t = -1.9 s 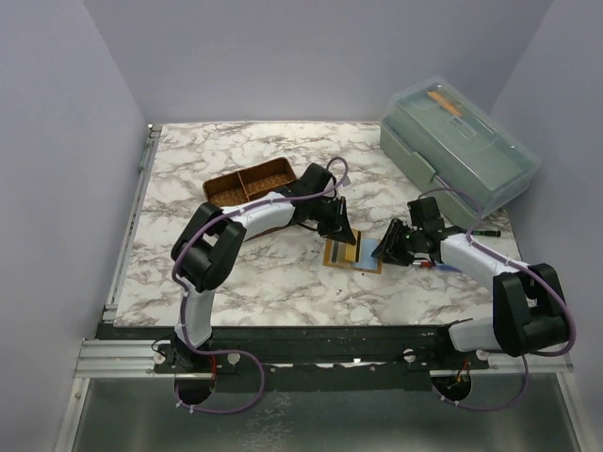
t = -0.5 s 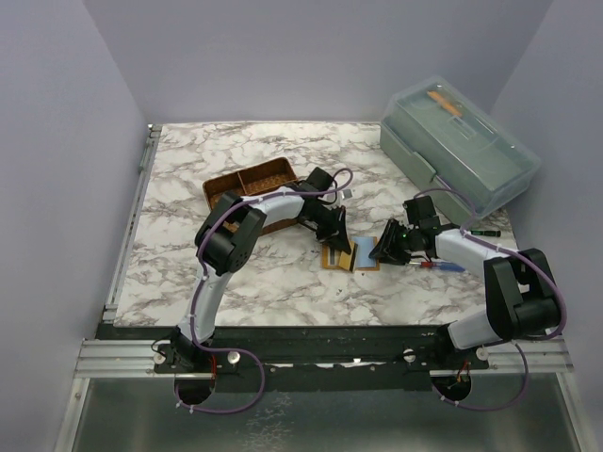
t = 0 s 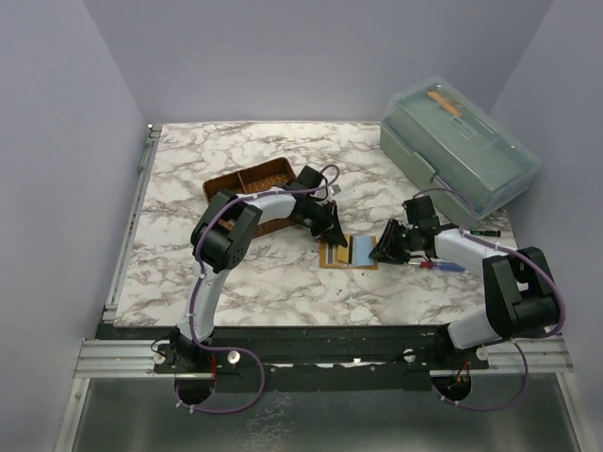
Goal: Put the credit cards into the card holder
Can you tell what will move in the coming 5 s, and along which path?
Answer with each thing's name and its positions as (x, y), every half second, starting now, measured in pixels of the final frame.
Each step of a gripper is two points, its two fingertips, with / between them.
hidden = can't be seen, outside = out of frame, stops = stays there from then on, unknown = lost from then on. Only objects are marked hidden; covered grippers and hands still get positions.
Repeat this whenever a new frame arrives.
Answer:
orange card holder with clear sleeves: (349, 252) (348, 251) (343, 251) (340, 250) (336, 251) (327, 254) (334, 260) stops
gold credit card with black stripe: (345, 250) (347, 250) (344, 250) (342, 250) (339, 251) (328, 253) (335, 259) (336, 260) stops
robot's left gripper: (346, 245)/(346, 245) (347, 245)/(347, 245) (348, 250)/(354, 247) (337, 248)/(352, 245) (337, 249)/(354, 247) (324, 250)/(350, 247) (335, 256)/(360, 255) (335, 256)/(361, 255) (333, 255)/(360, 254) (328, 253)/(354, 250) (340, 260)/(366, 261)

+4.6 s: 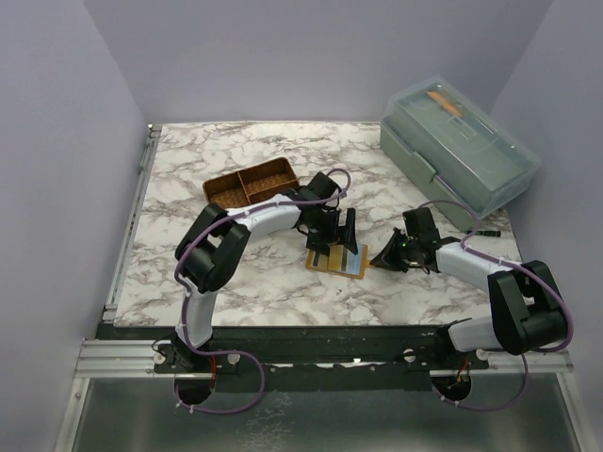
robot's left gripper: (330, 254)/(356, 252) (340, 261)/(367, 263) (335, 259)/(363, 263) (343, 256)/(346, 256) (341, 262)/(341, 262) (340, 263)/(340, 263) (340, 263)/(340, 263) (340, 263)/(340, 263) (339, 262)/(340, 262) (336, 253)/(337, 253) (336, 258)/(336, 258)
robot's right gripper: (375, 263)/(375, 263) (375, 262)/(375, 262) (376, 262)/(376, 262) (376, 262)/(376, 262) (376, 262)/(377, 262) (368, 248)/(380, 253) (357, 252)/(365, 256) (355, 254)/(361, 258) (352, 254)/(357, 257) stops

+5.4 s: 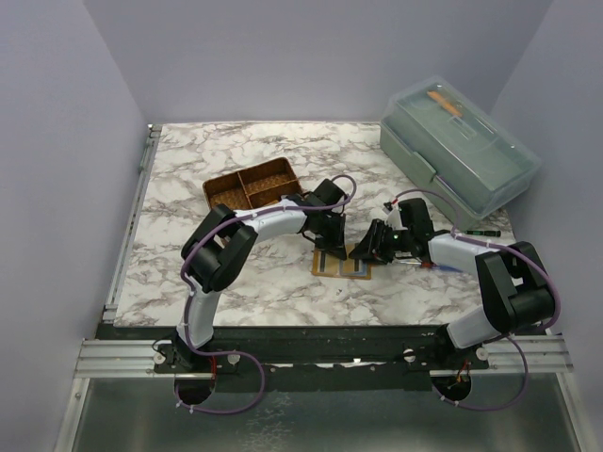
gold credit card with black stripe: (351, 260) (352, 260) (332, 259) stops
robot's left gripper: (345, 258)/(345, 258) (337, 257)/(341, 256) (310, 224)/(315, 223) (288, 216)/(304, 212) (275, 203)/(298, 197) (272, 201)/(288, 195) (273, 218)/(293, 207) (278, 211)/(289, 205) (270, 213)/(292, 201) (264, 216)/(290, 204) (279, 208)/(285, 206)
robot's right gripper: (350, 255)/(356, 259) (348, 255)/(356, 260) (320, 248)/(329, 251) (337, 233)/(352, 236) (373, 221)/(392, 225) (377, 220)/(397, 222) (373, 225)/(391, 227) (371, 226)/(389, 229) stops

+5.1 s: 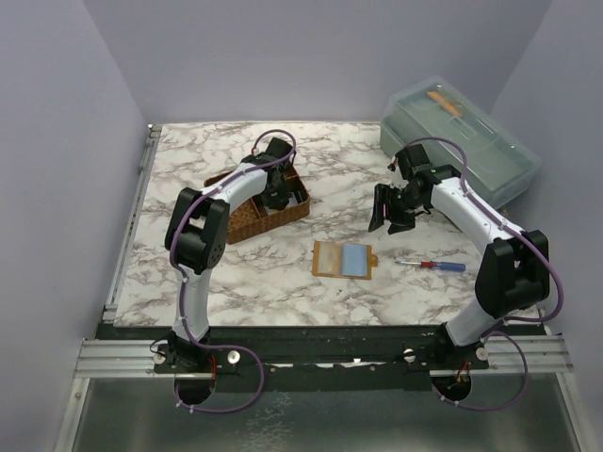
brown wicker basket: (257, 200) (257, 200) (257, 200) (258, 199) (260, 198) (262, 202) (264, 209) stops
robot's left gripper: (280, 208)/(283, 207) (282, 202)/(284, 201) (280, 203)/(290, 198) (290, 199)/(299, 195) (293, 199)/(304, 192) (284, 229)/(300, 221) (275, 221)/(292, 215) (274, 229)/(301, 225) (264, 225)/(278, 224) (257, 223)/(279, 221) (267, 227)/(293, 222)
robot's right gripper: (371, 229)/(388, 232) (371, 229)/(388, 232) (370, 229)/(388, 232) (368, 228)/(386, 231) (362, 220)/(379, 224) (330, 194)/(345, 198) (305, 212)/(314, 215) (308, 218)/(308, 218) stops

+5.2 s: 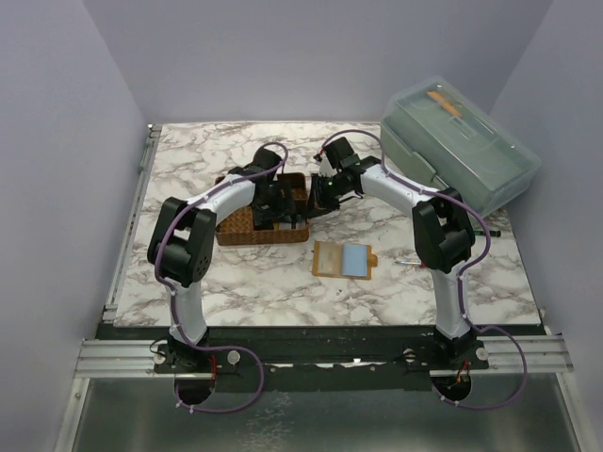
robot's left gripper: (274, 227)/(295, 220) (296, 220)/(303, 215) (282, 218)/(296, 211) (278, 220)/(298, 210) (298, 212)/(306, 207) (280, 216)/(295, 211) (279, 216)/(299, 209) (289, 211)/(306, 204) (300, 207)/(307, 204) (303, 209)/(311, 205) (295, 211)/(309, 207)

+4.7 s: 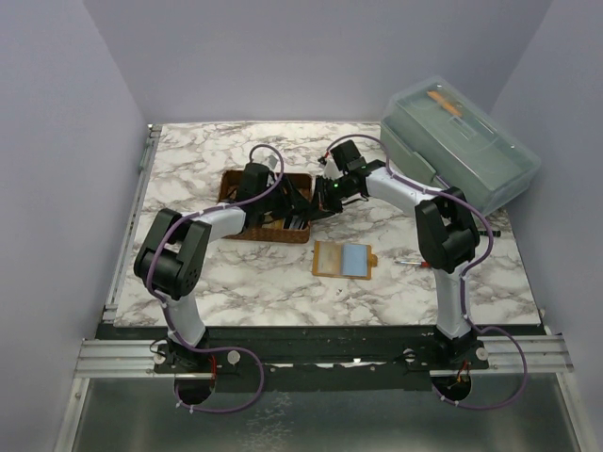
robot's left gripper: (298, 211)/(311, 205) (296, 213)/(306, 212) (293, 220)/(303, 219) (293, 226)/(305, 226) (286, 227)/(308, 227) (286, 218)/(300, 219) (282, 221)/(283, 221) (266, 220)/(292, 219) (259, 226)/(276, 226) (266, 221)/(267, 221) (257, 217)/(261, 217)

